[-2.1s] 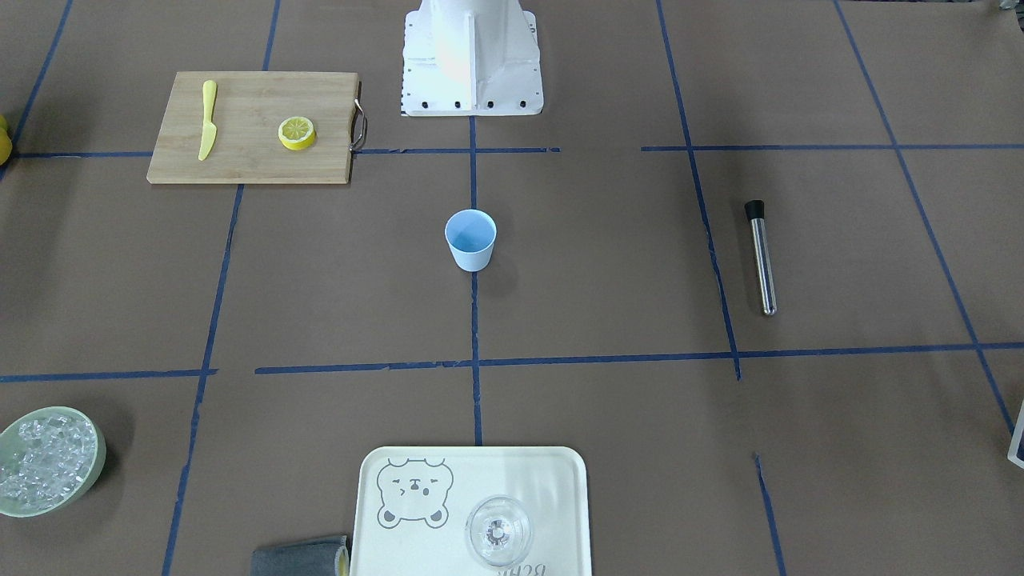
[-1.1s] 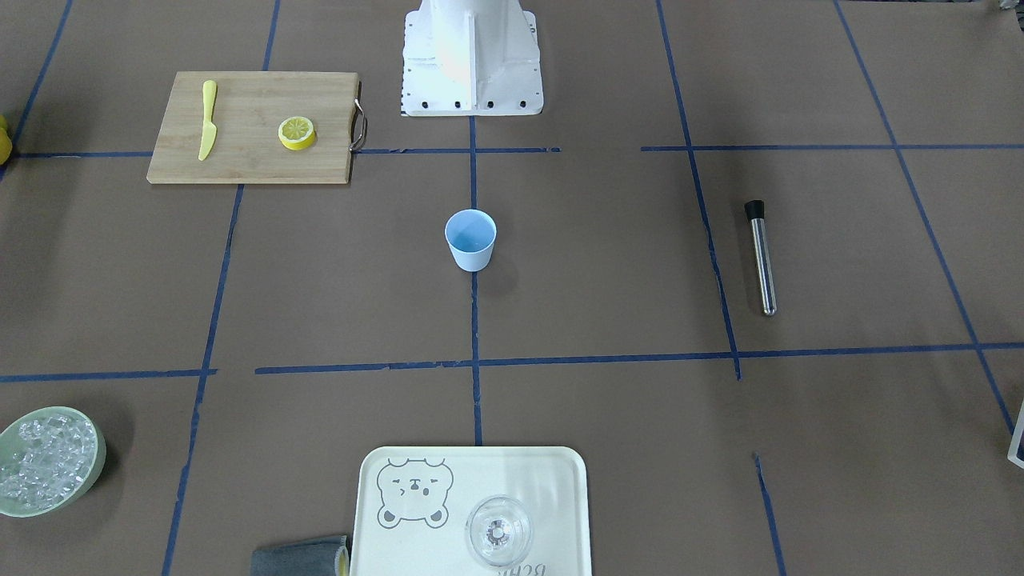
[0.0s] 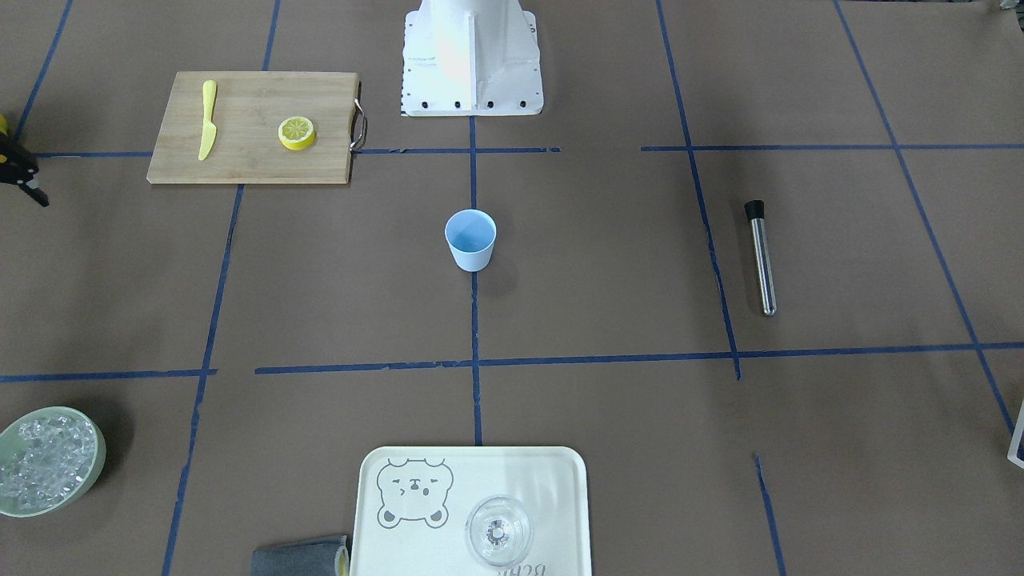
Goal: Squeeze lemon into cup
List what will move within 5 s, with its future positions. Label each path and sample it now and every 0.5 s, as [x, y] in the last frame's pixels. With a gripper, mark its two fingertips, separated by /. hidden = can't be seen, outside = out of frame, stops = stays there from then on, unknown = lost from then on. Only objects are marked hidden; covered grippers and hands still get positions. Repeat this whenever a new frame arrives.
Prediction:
yellow lemon slice: [296, 130] [296, 130] [296, 130] [296, 130] [296, 130] [296, 130] [296, 130] [296, 129] [296, 127] [296, 122] [319, 122]
robot's right gripper: [35, 204]/outside [197, 162]/[137, 184] [278, 147]/[222, 157] [314, 136]/[262, 143] [322, 138]/[272, 144] [323, 140]/[274, 146] [320, 141]/[275, 146] [317, 143]/[280, 147] [317, 142]/[283, 146] [317, 137]/[283, 141] [323, 135]/[298, 138]

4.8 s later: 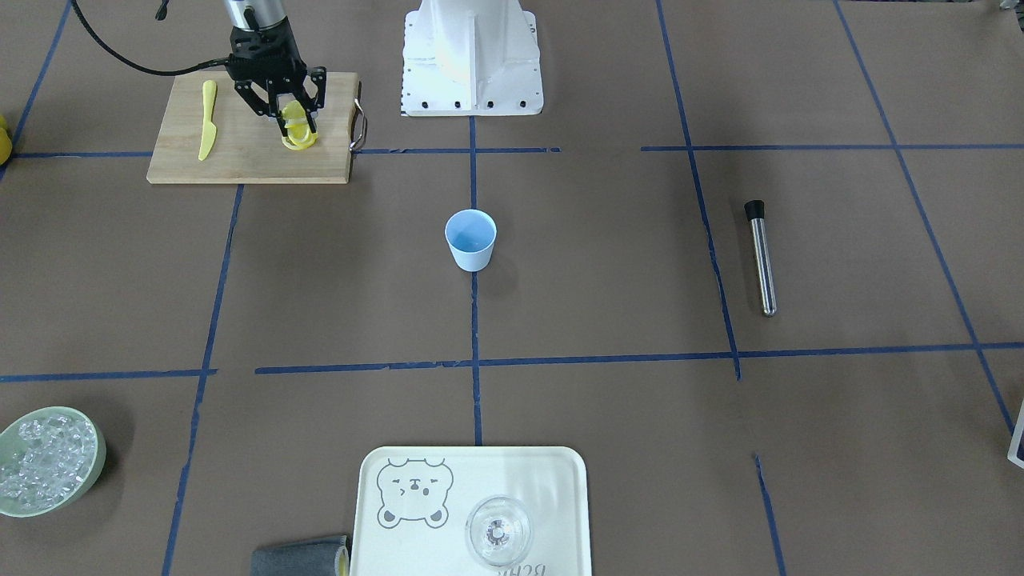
yellow lemon slice: [296, 120] [343, 124] [390, 129] [430, 152] [462, 195] [468, 210] [468, 220] [469, 233] [470, 247] stops
robot's right gripper: [314, 135]/[287, 138] [344, 135]/[318, 137] [397, 136]/[369, 136] [460, 166]/[430, 165] [481, 211]/[452, 211] [480, 228]/[452, 228] [482, 228]/[452, 228] [498, 219]/[437, 220] [453, 230]/[386, 238] [260, 253]/[179, 271] outside

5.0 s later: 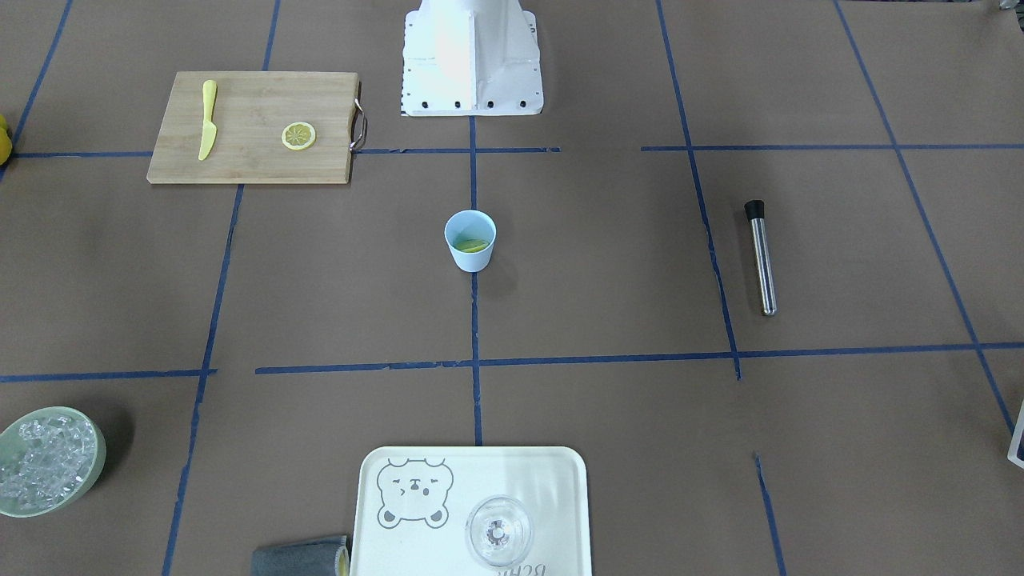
steel muddler with black tip: [762, 258] [762, 258] [762, 258] [762, 258] [762, 258] [762, 258] [755, 257] [739, 254] [723, 251] [629, 217] [566, 199]
robot's left gripper: outside outside/[1013, 199] [948, 259]/[884, 236] [845, 282]/[788, 272] [810, 294]/[758, 287] [799, 297]/[749, 290] [780, 298]/[746, 293] [767, 298]/[749, 295] [737, 292]/[721, 287] [618, 257]/[602, 242] [524, 191]/[510, 170]

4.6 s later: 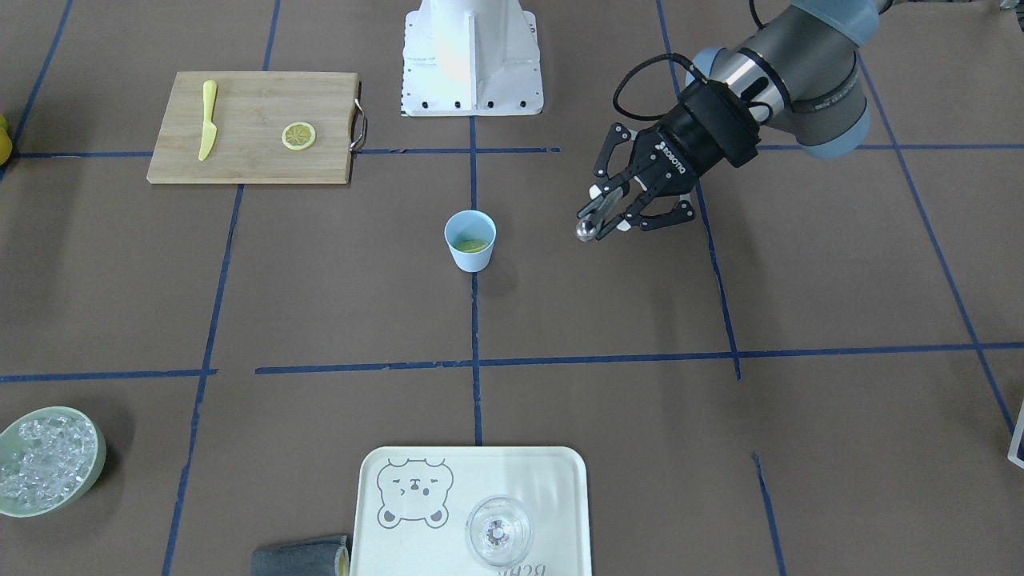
steel muddler with black tip: [605, 208] [555, 197] [504, 185] [473, 186] [467, 201] [467, 211] [451, 195] [435, 180] [458, 199] [495, 231] [588, 252]
robot's left gripper: [596, 240]/[581, 223] [508, 177]/[494, 155] [476, 158]/[466, 138] [462, 178]/[451, 161] [456, 193]/[446, 176] [461, 210]/[450, 195] [455, 206]/[444, 191] [430, 172]/[418, 155] [400, 169]/[385, 154] [457, 241]/[442, 229] [612, 290]/[595, 279]

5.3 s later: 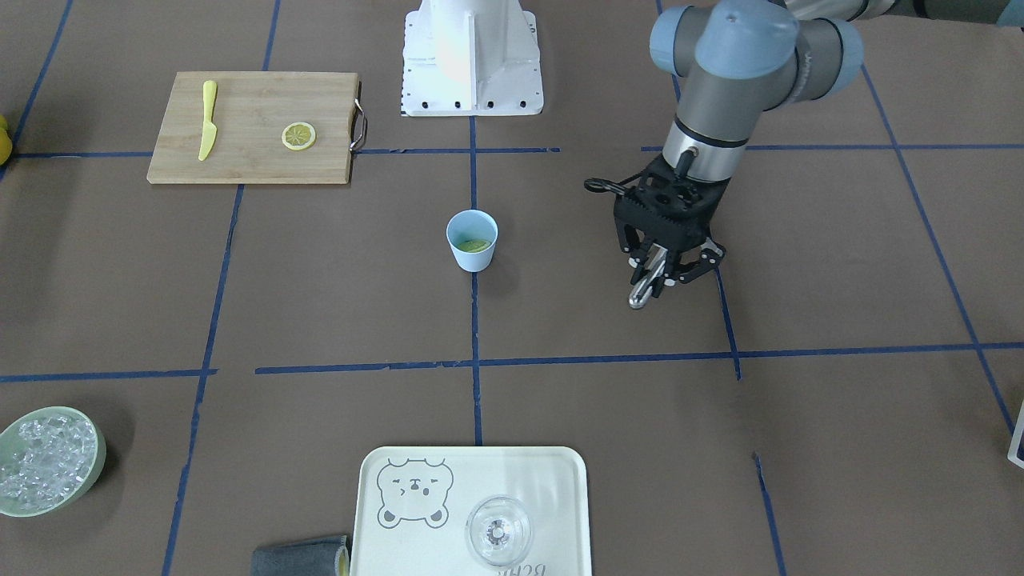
steel muddler with black tip: [658, 262] [730, 257] [762, 255] [768, 257] [773, 259] [766, 260] stops
robot's left gripper: [692, 296]/[673, 287] [757, 292]/[737, 289] [778, 291]/[759, 290] [796, 301]/[778, 301] [794, 301]/[777, 302] [788, 299]/[769, 300] [816, 295]/[756, 288] [970, 292]/[896, 271] outside/[1017, 208] outside outside

